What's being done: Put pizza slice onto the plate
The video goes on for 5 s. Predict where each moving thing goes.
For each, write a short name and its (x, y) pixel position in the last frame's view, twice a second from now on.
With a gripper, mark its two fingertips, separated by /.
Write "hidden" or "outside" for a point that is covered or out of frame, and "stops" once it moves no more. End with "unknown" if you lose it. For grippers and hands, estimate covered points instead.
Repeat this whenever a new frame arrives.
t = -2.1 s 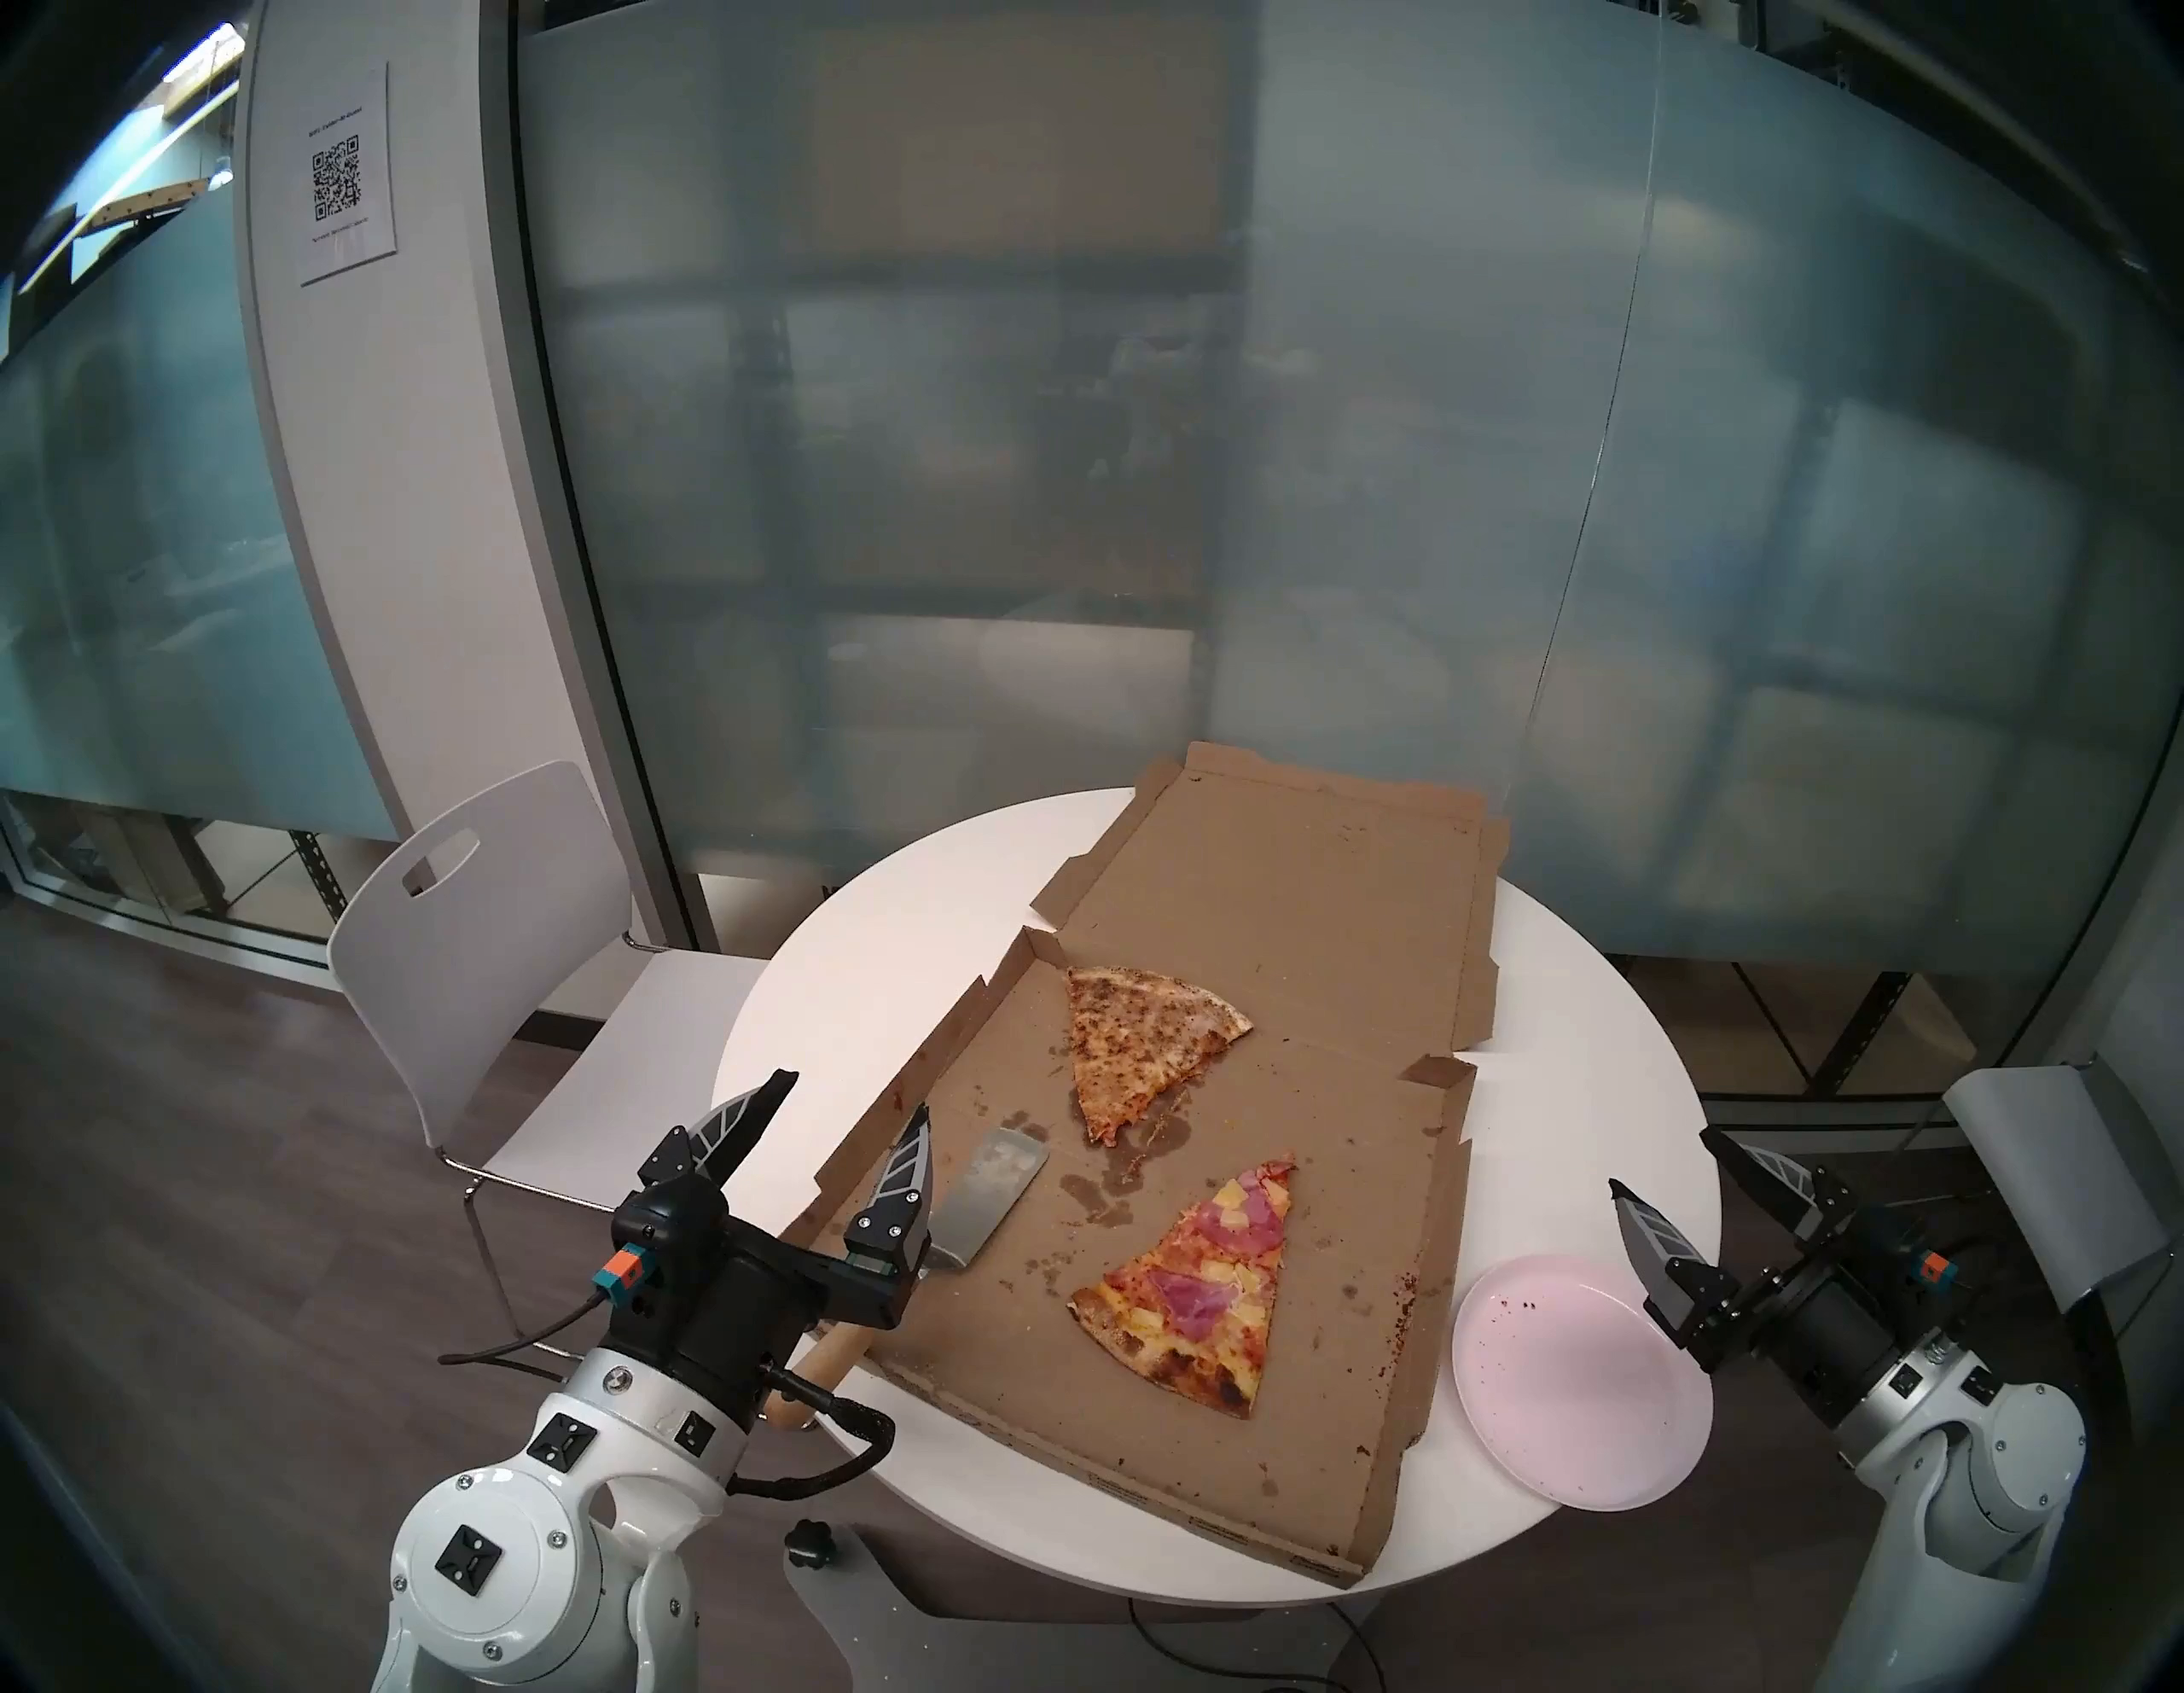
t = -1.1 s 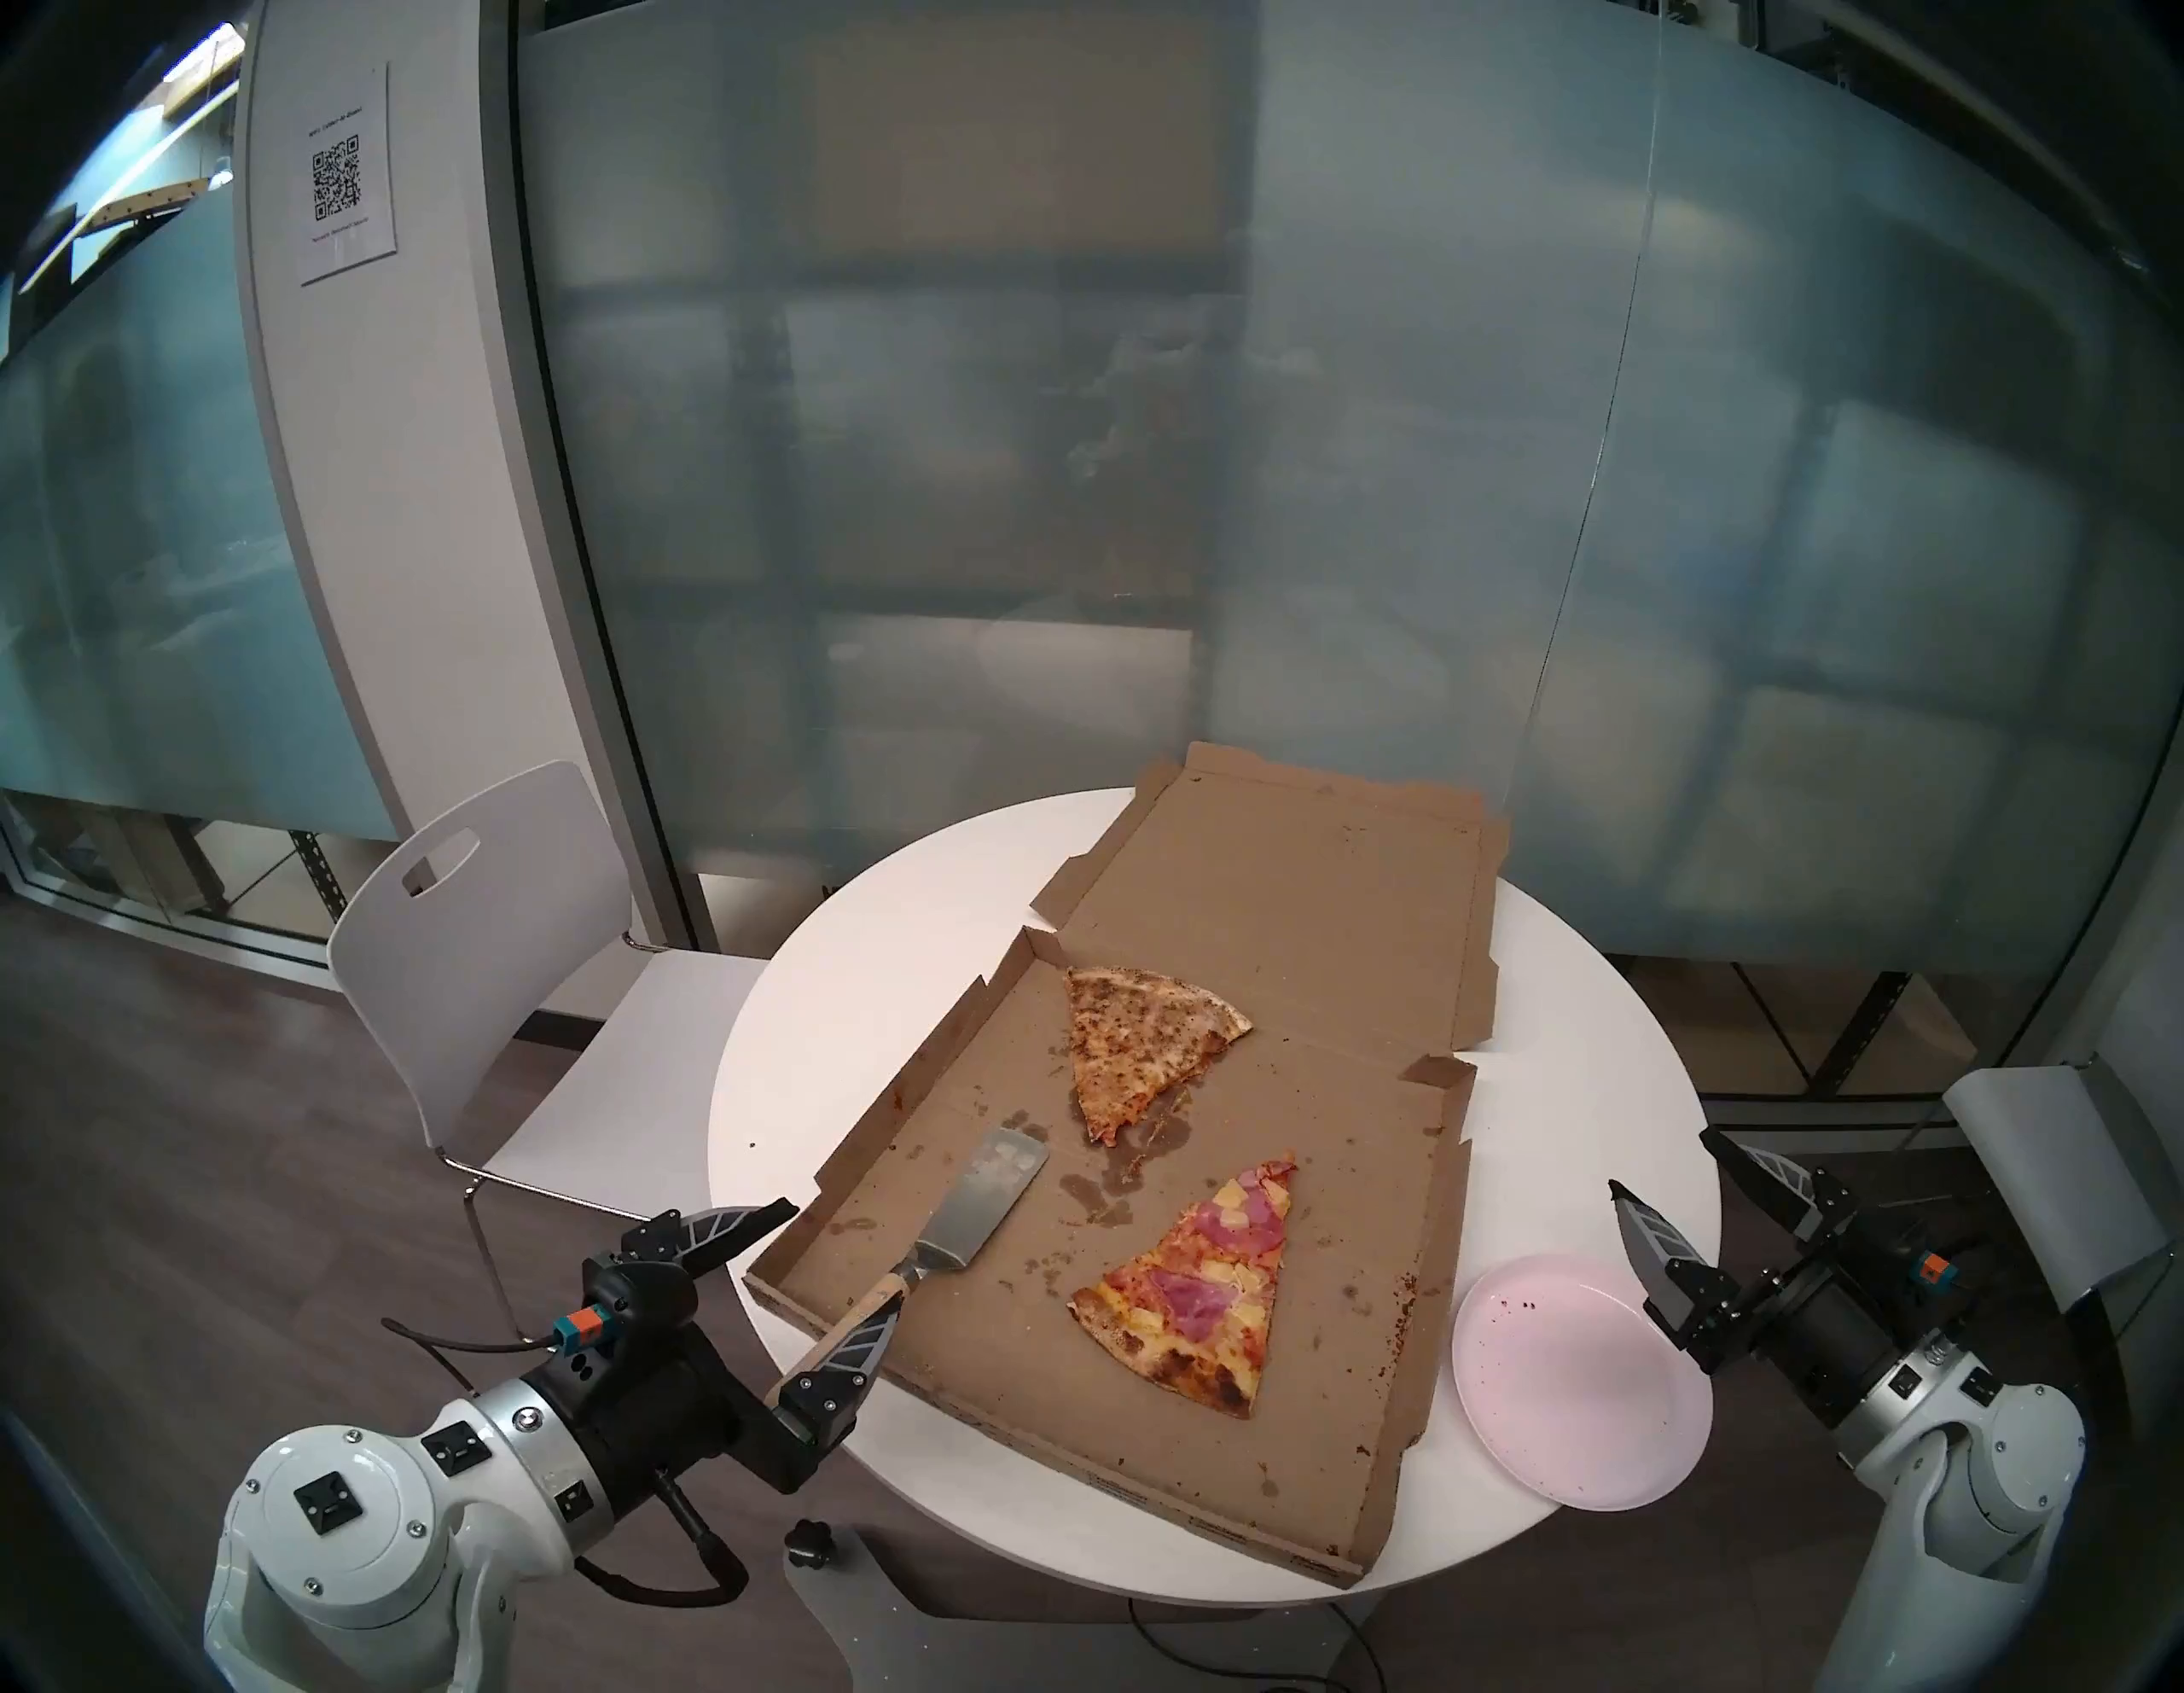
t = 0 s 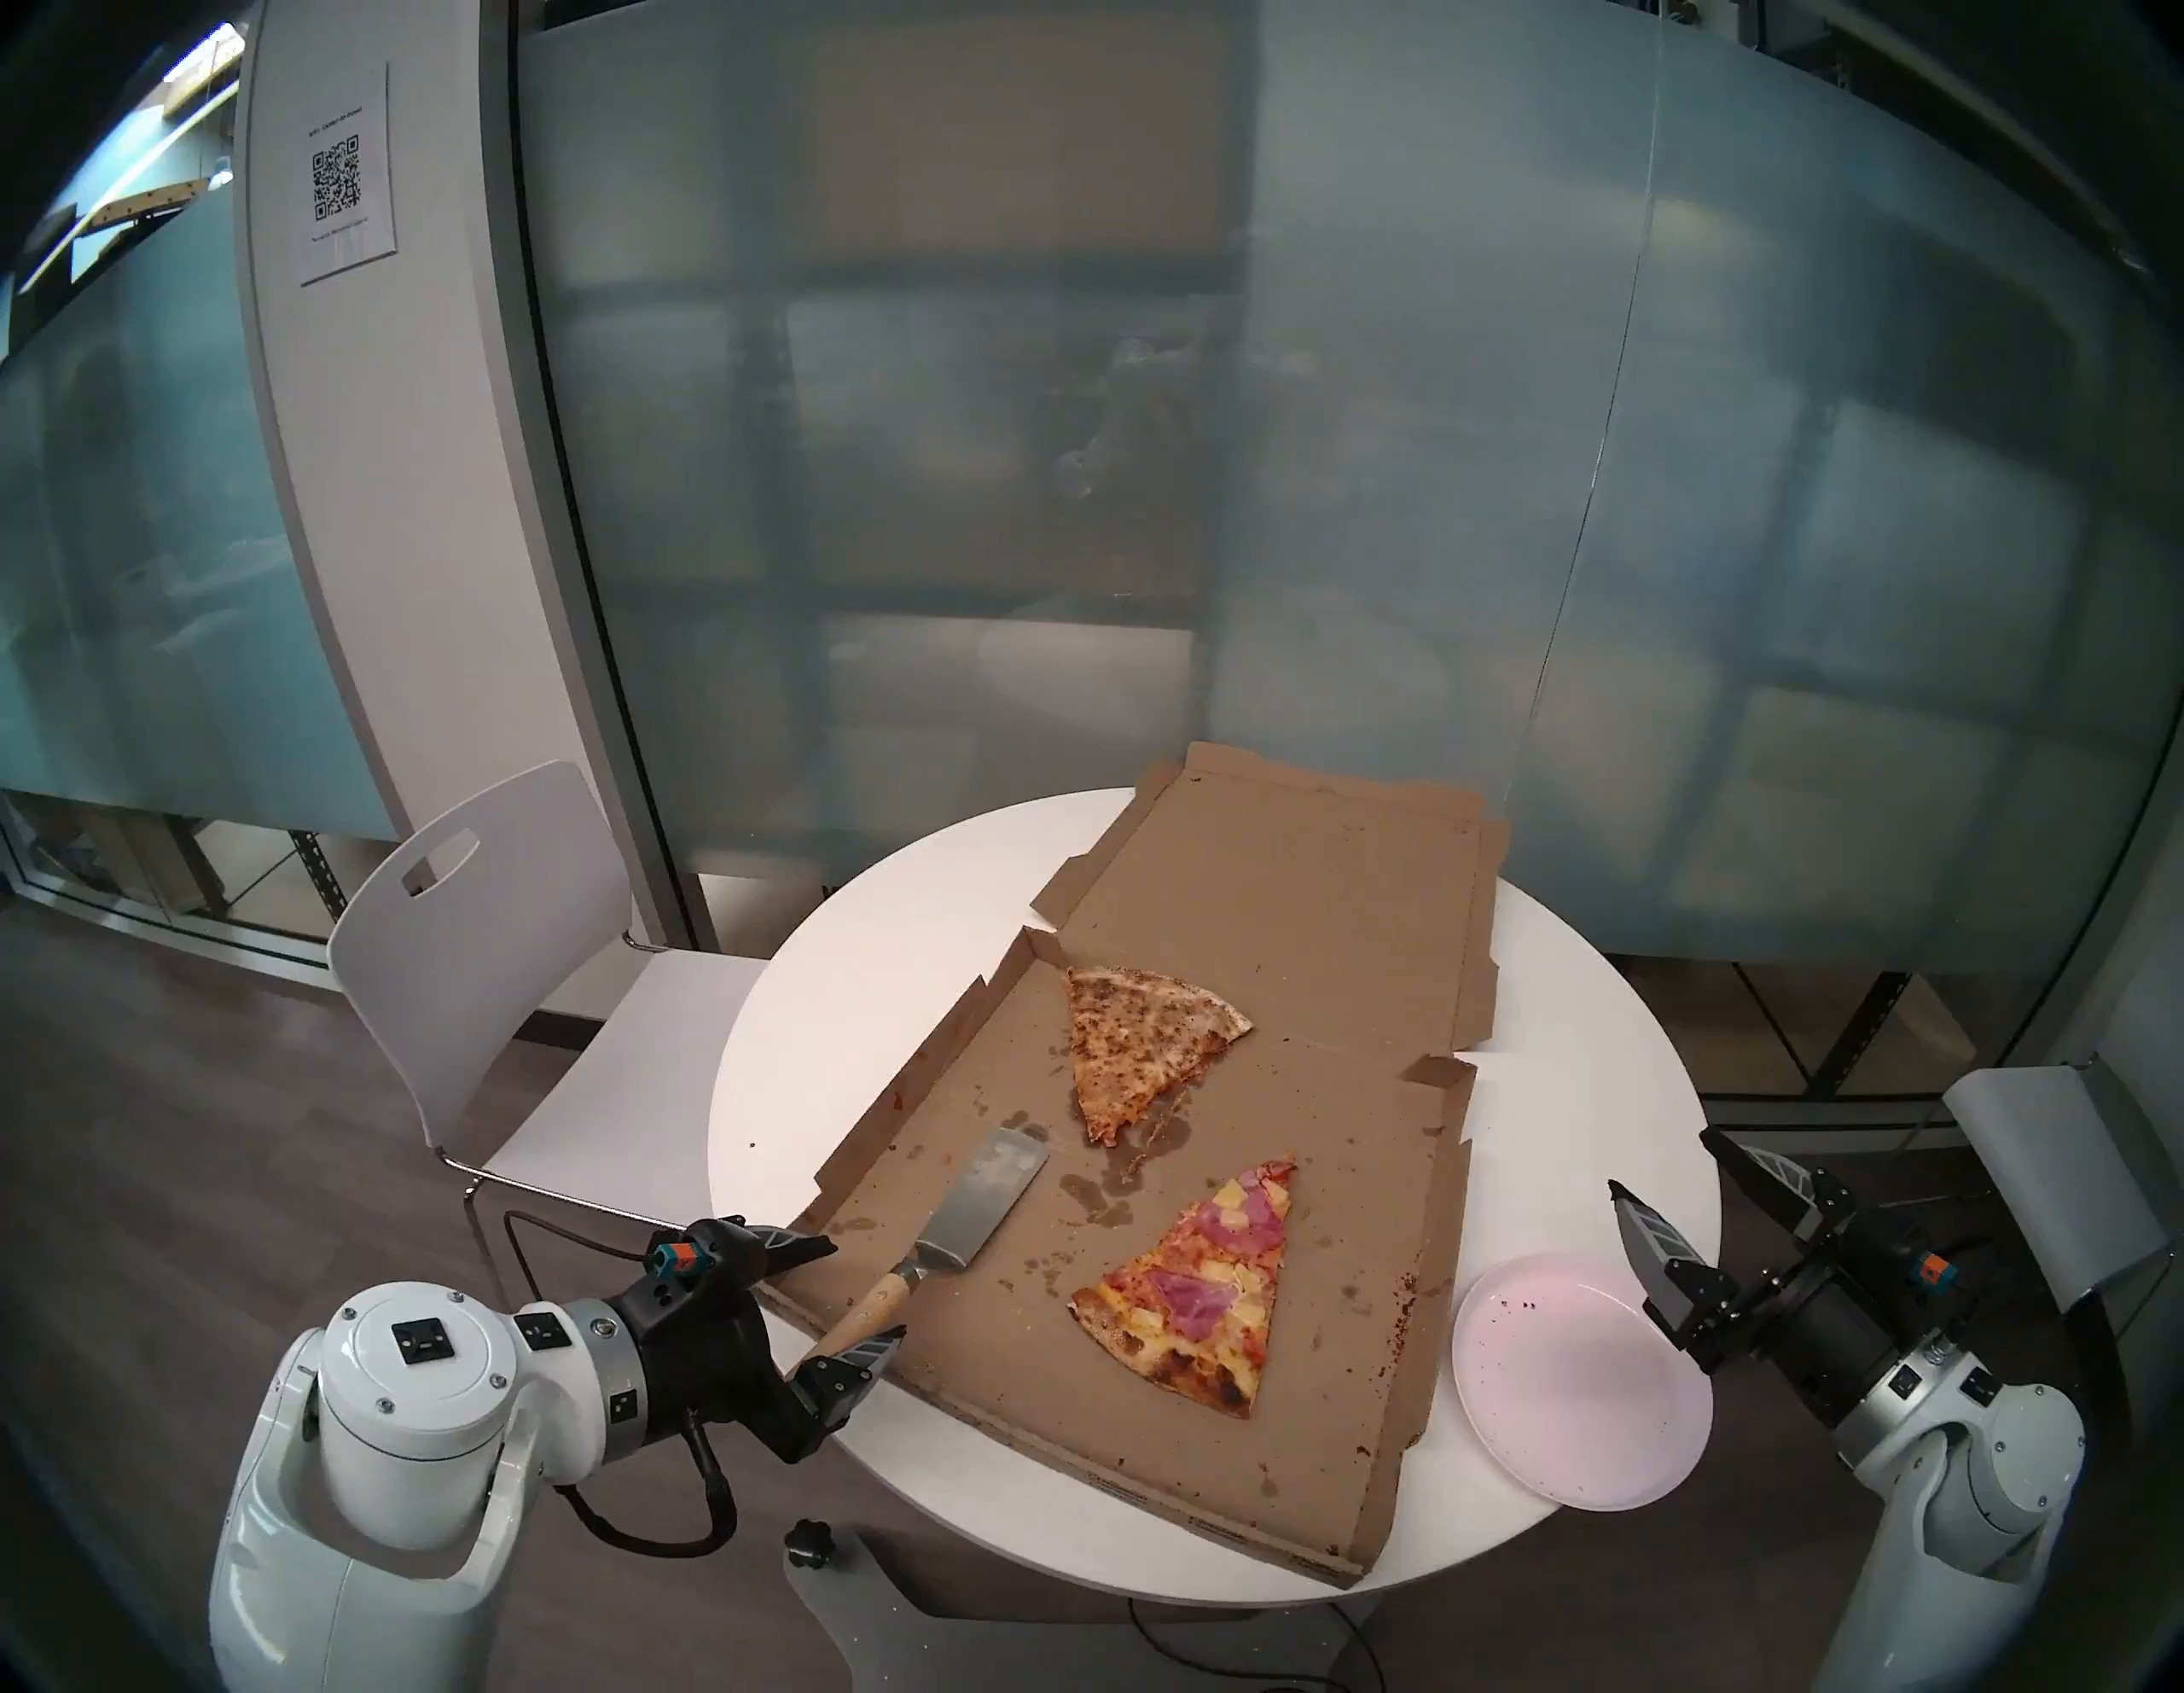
metal spatula with wooden handle: (918, 1263) (918, 1263) (940, 1257) (974, 1245) (983, 1235) (1000, 1225) (1017, 1215) (1017, 1209) (1015, 1207) (1003, 1220) (990, 1241)
robot's left gripper: (833, 1250)/(902, 1327) (853, 1260)/(919, 1340) (863, 1272)/(918, 1343) (872, 1287)/(898, 1322) (885, 1247)/(903, 1274) (888, 1224)/(901, 1255) (910, 1230)/(920, 1261) (909, 1224)/(917, 1255) (914, 1199)/(919, 1230) (897, 1211)/(899, 1242) (881, 1233)/(882, 1264)

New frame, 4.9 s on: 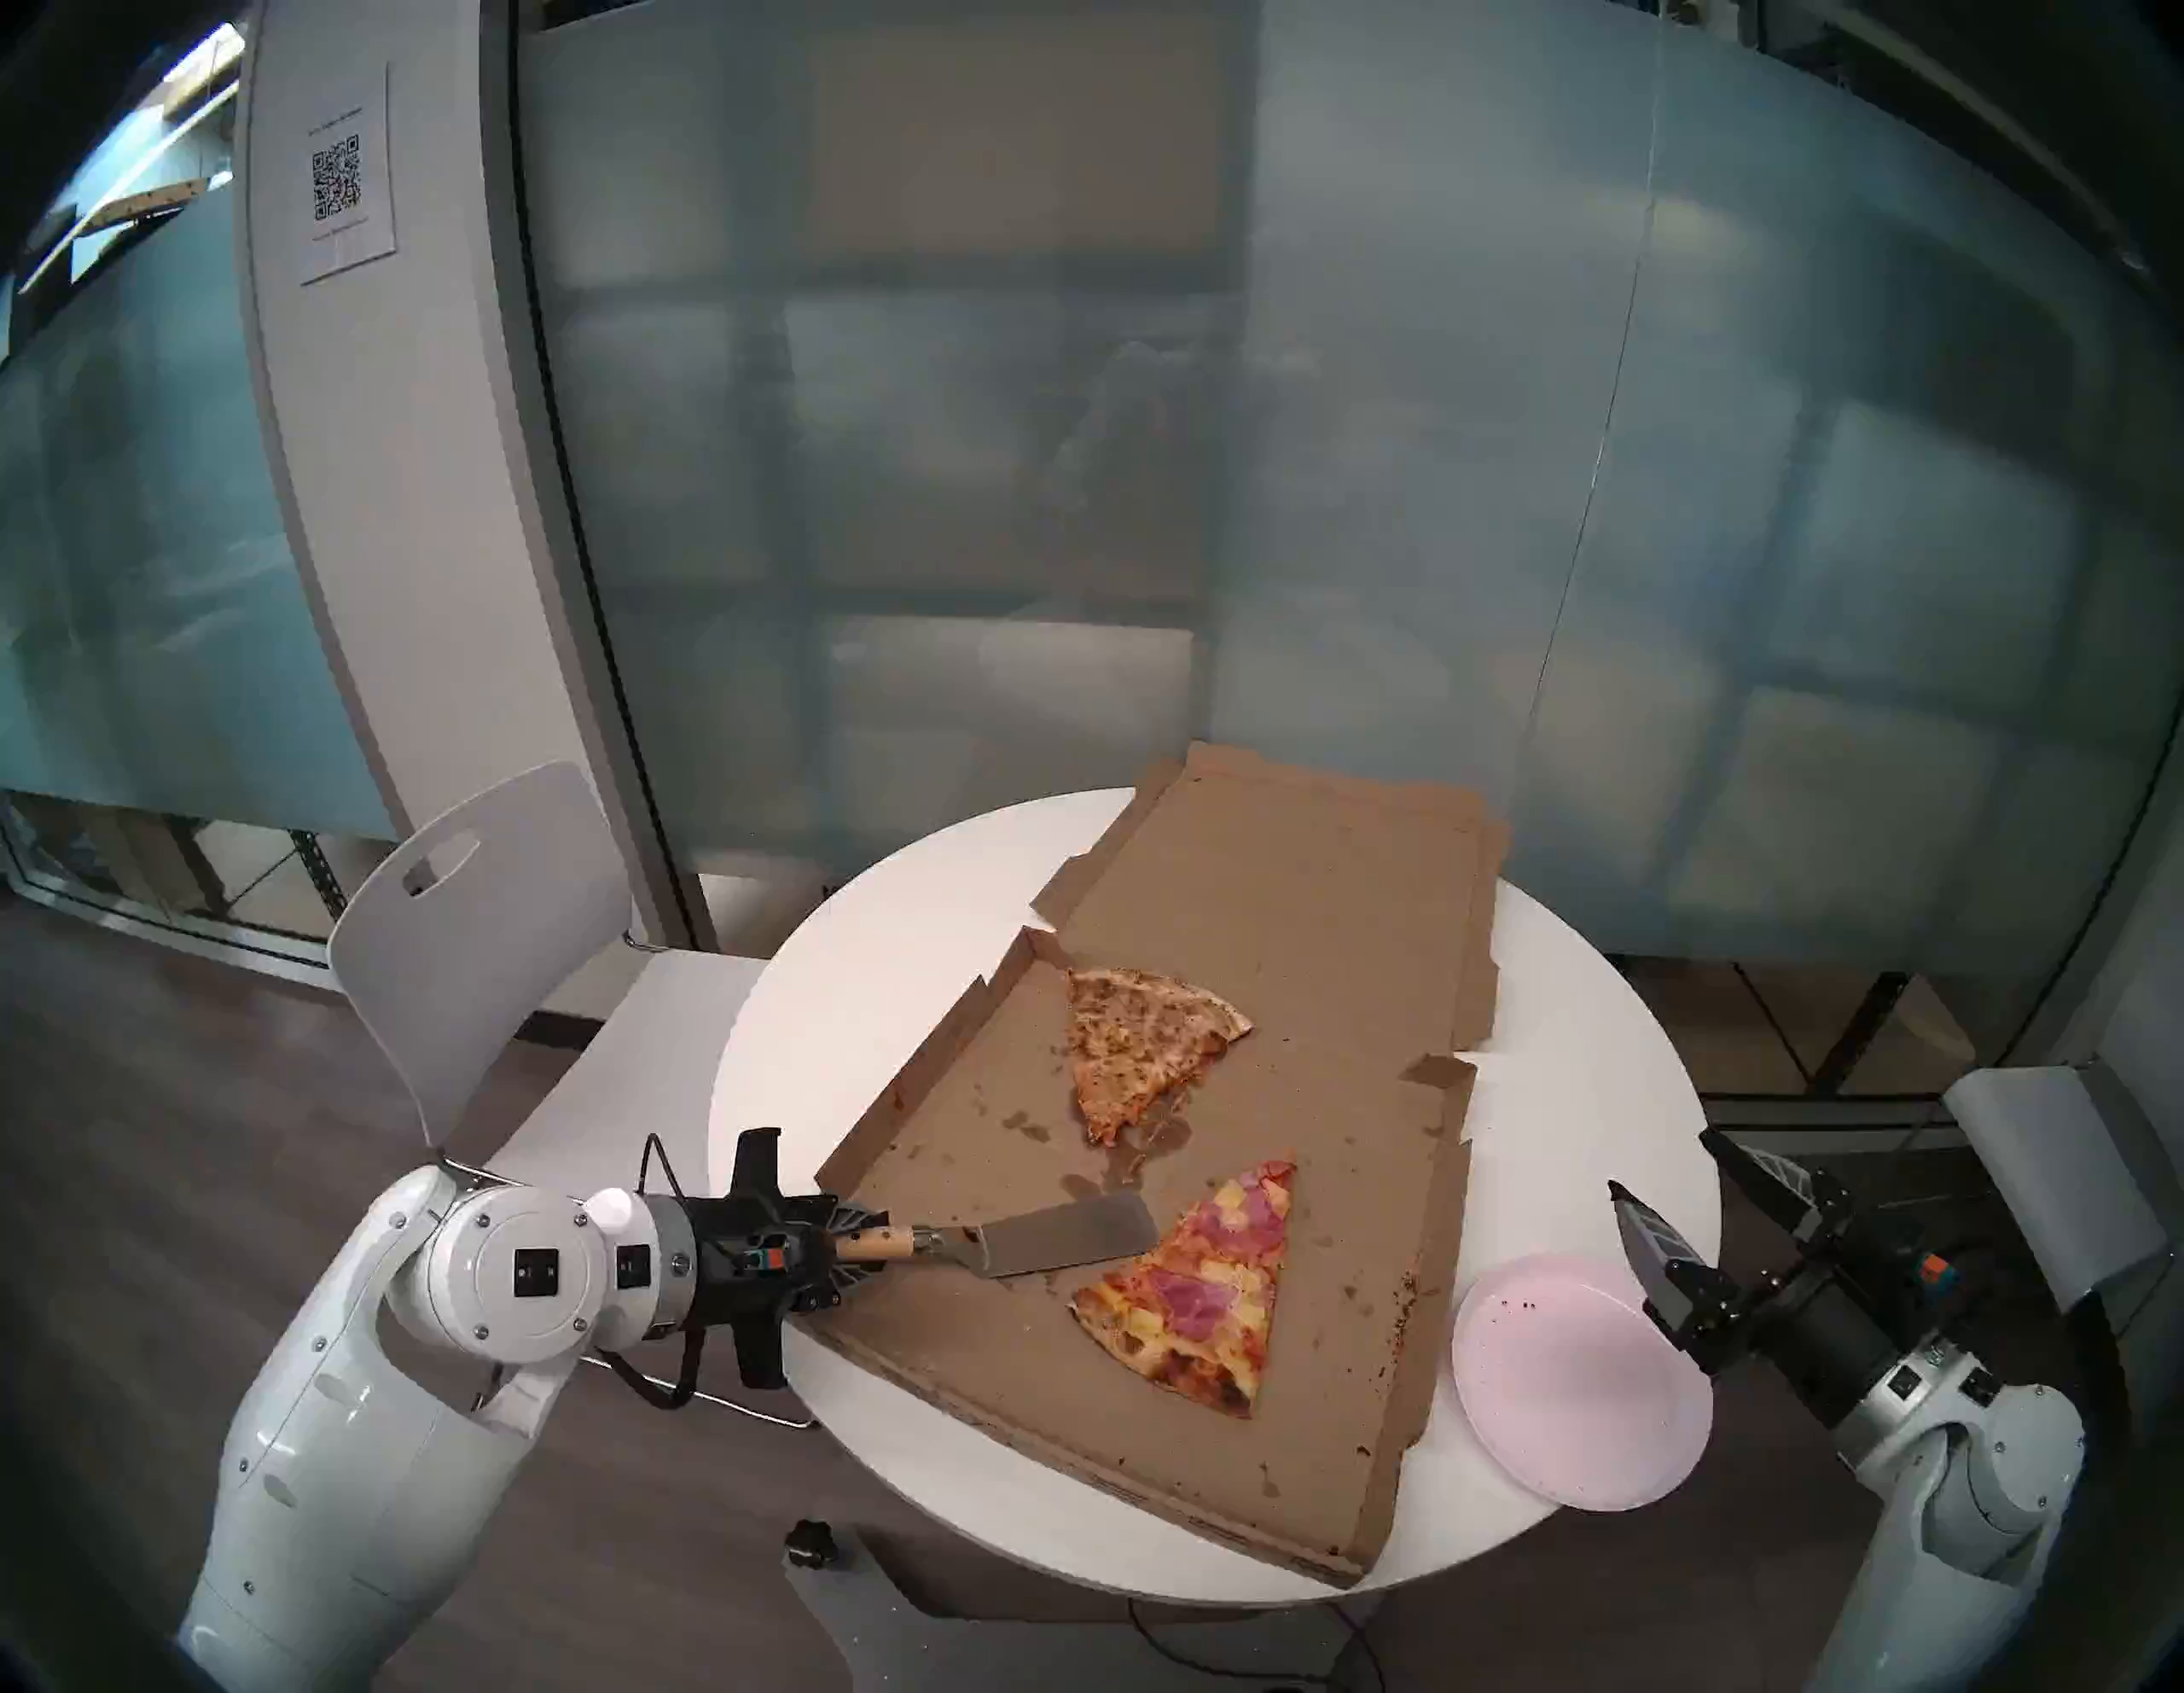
metal spatula with wooden handle: (990, 1239) (998, 1252) (1014, 1265) (1013, 1273) (1002, 1272) (1009, 1266) (1008, 1264) (1020, 1257) (1020, 1260) (1010, 1266) (1034, 1280)
ham and pineapple pizza slice: (1198, 1294) (1209, 1297) (1235, 1305) (1245, 1308) (1242, 1311) (1242, 1311) (1242, 1311) (1245, 1313) (1252, 1317) stops

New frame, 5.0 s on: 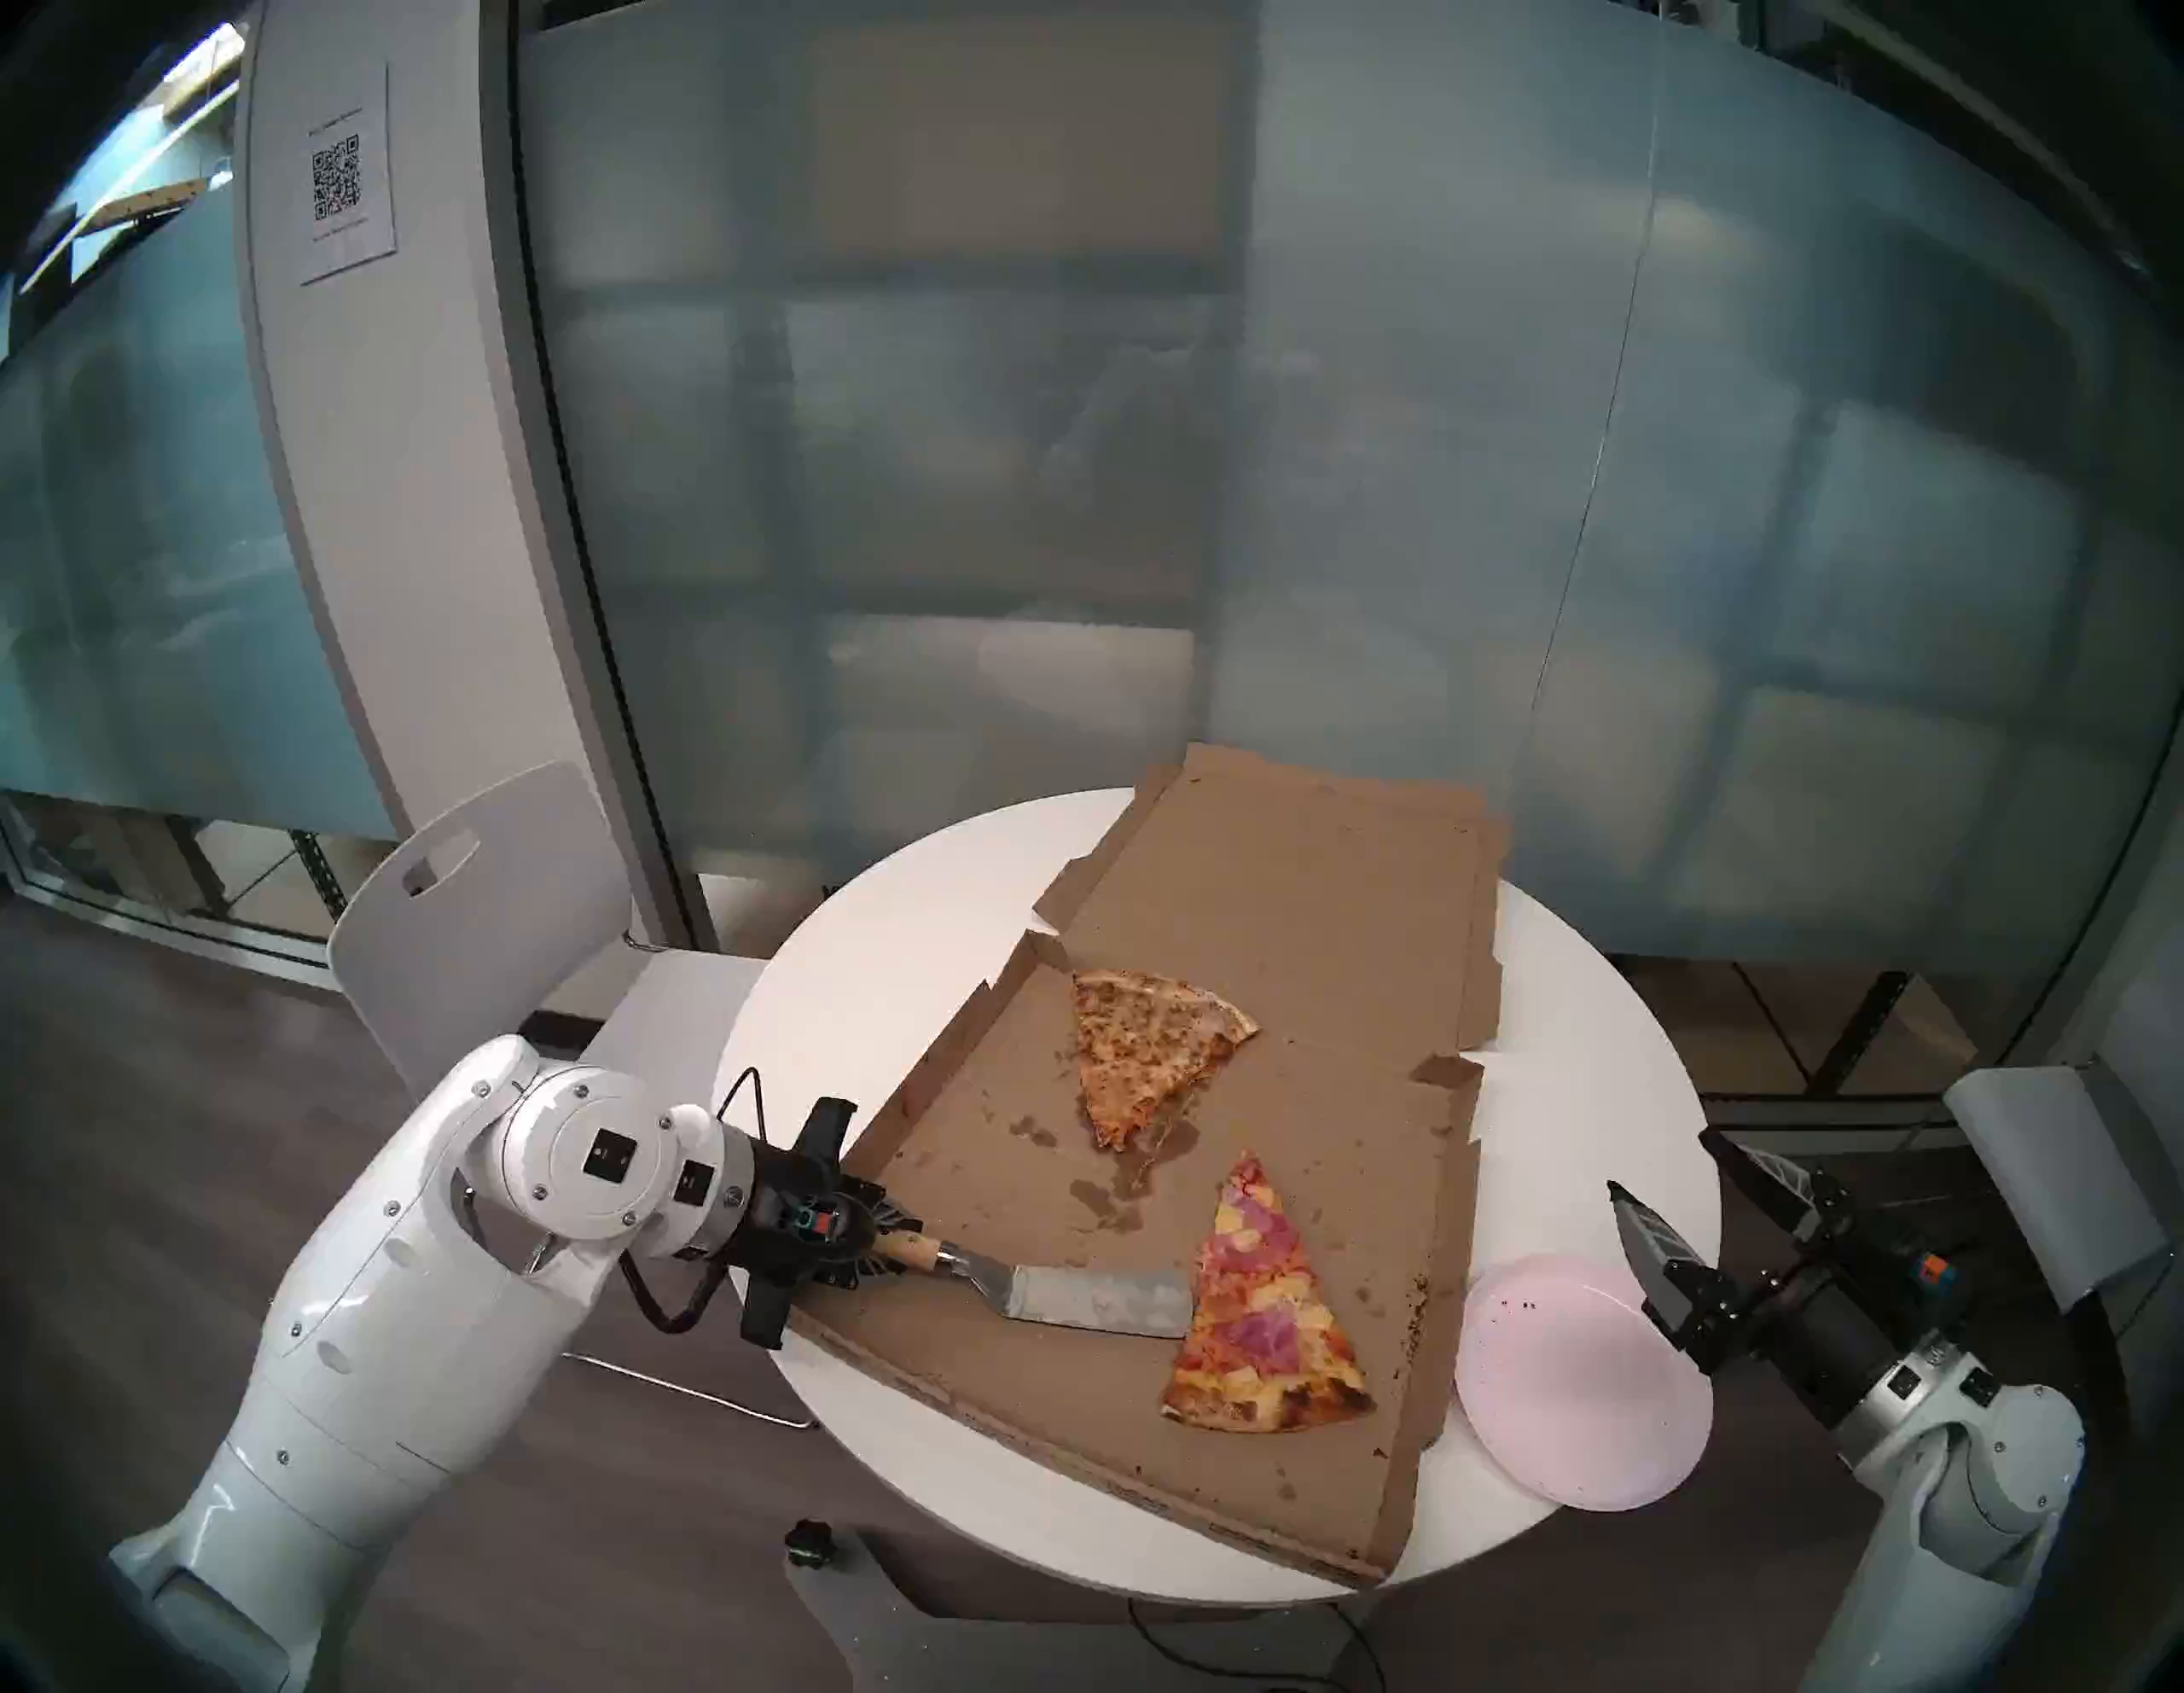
metal spatula with wooden handle: (1034, 1280) (1015, 1274) (1010, 1277) (1019, 1279) (1027, 1287) (1050, 1300) (1069, 1305) (1094, 1312) (1116, 1314) (1153, 1320) (1182, 1326)
robot's left gripper: (914, 1234)/(907, 1261) (899, 1218)/(891, 1243) (895, 1229)/(886, 1254) (912, 1207)/(902, 1231) (912, 1226)/(902, 1251) (930, 1236)/(921, 1262) (943, 1236)/(935, 1262) (968, 1238)/(960, 1263) (995, 1244)/(987, 1269) (1038, 1249)/(1030, 1275) (1063, 1250)/(1055, 1274)

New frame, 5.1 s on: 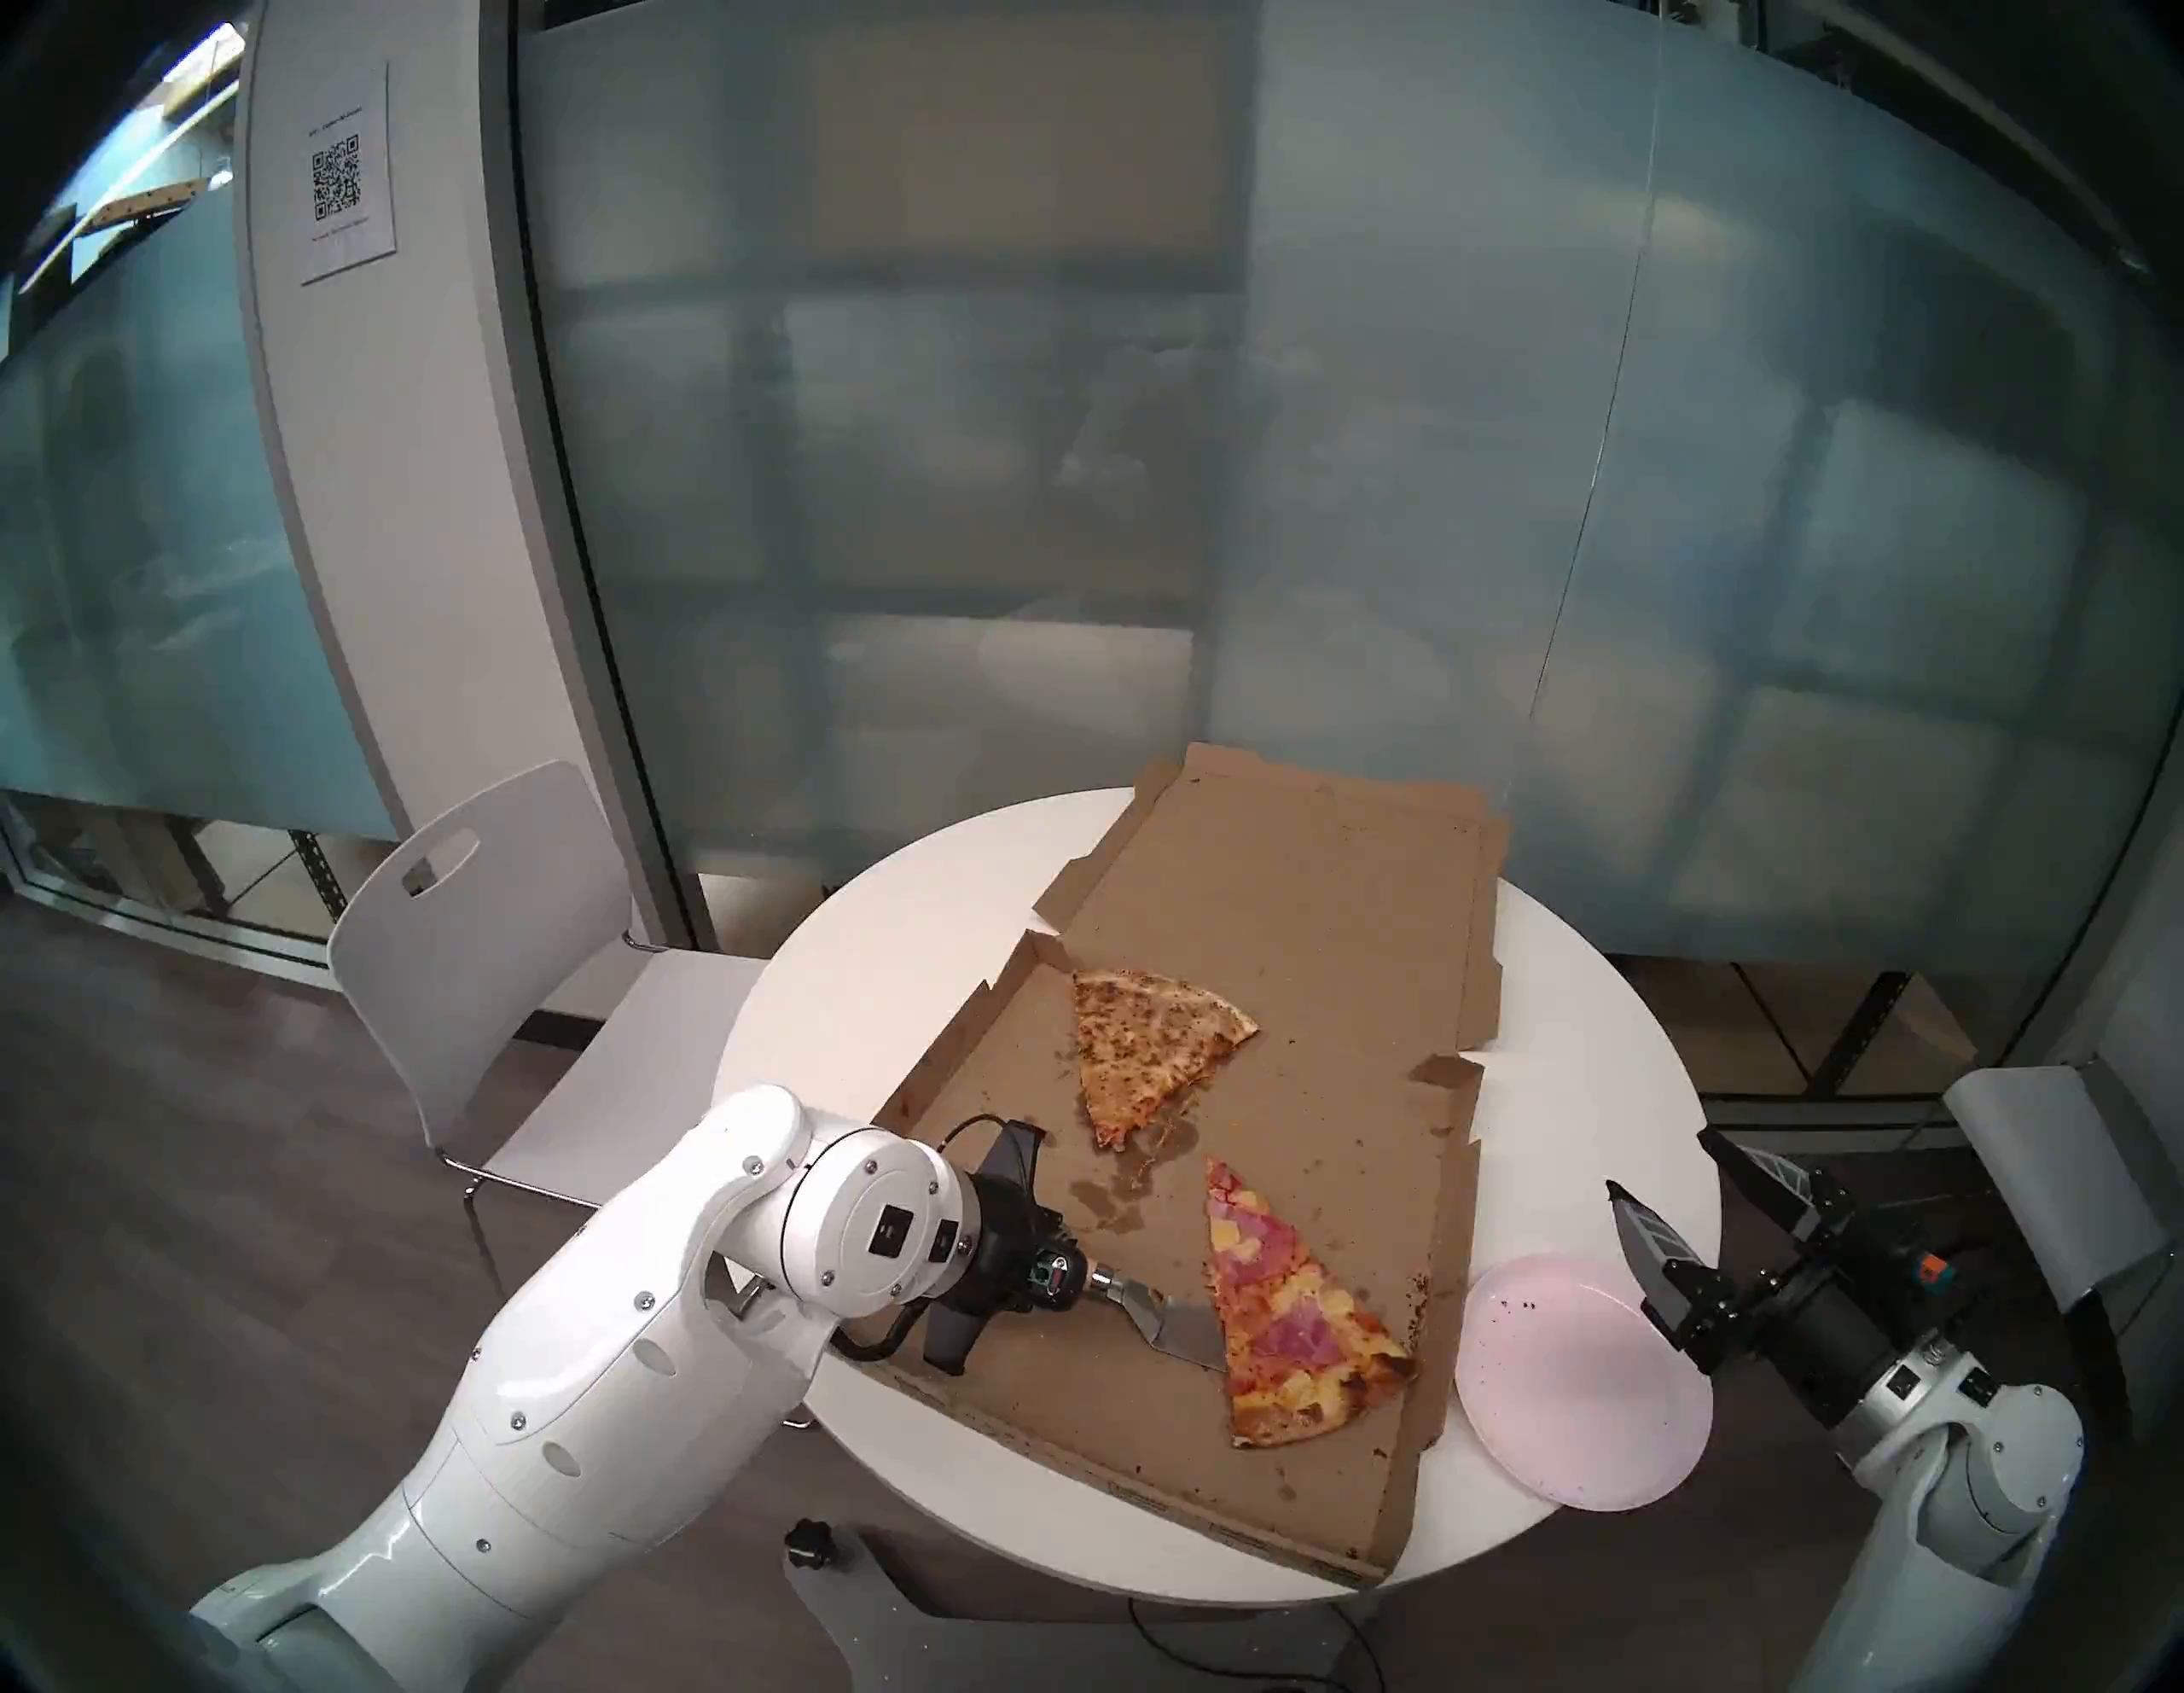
metal spatula with wooden handle: (1187, 1328) (1205, 1330) (1216, 1329) (1215, 1318) (1209, 1303) (1223, 1281) (1242, 1256) (1256, 1249) (1307, 1265) (1383, 1296) (1453, 1315)
ham and pineapple pizza slice: (1293, 1324) (1295, 1326) (1299, 1330) (1295, 1325) (1288, 1315) (1303, 1300) (1323, 1283) (1338, 1280) (1399, 1298) (1479, 1330) (1536, 1354)
robot's left gripper: (1068, 1250)/(1061, 1274) (1088, 1249)/(1080, 1273) (1096, 1244)/(1088, 1268) (1116, 1221)/(1108, 1245) (1111, 1219)/(1103, 1245) (1113, 1217)/(1107, 1244) (1126, 1185)/(1120, 1212) (1140, 1173)/(1134, 1201) (1176, 1173)/(1169, 1202) (1267, 1203)/(1258, 1232) (1333, 1221)/(1324, 1249)
robot's right gripper: (1704, 1146)/(1616, 1188) (1704, 1146)/(1616, 1188) (1704, 1146)/(1615, 1188) (1704, 1145)/(1616, 1188) (1704, 1145)/(1616, 1188) (1704, 1145)/(1615, 1188) (1704, 1145)/(1616, 1188) (1704, 1145)/(1616, 1188) (1833, 1146)/(1740, 1172) (1904, 1193)/(1815, 1213) (1937, 1215)/(1857, 1235)

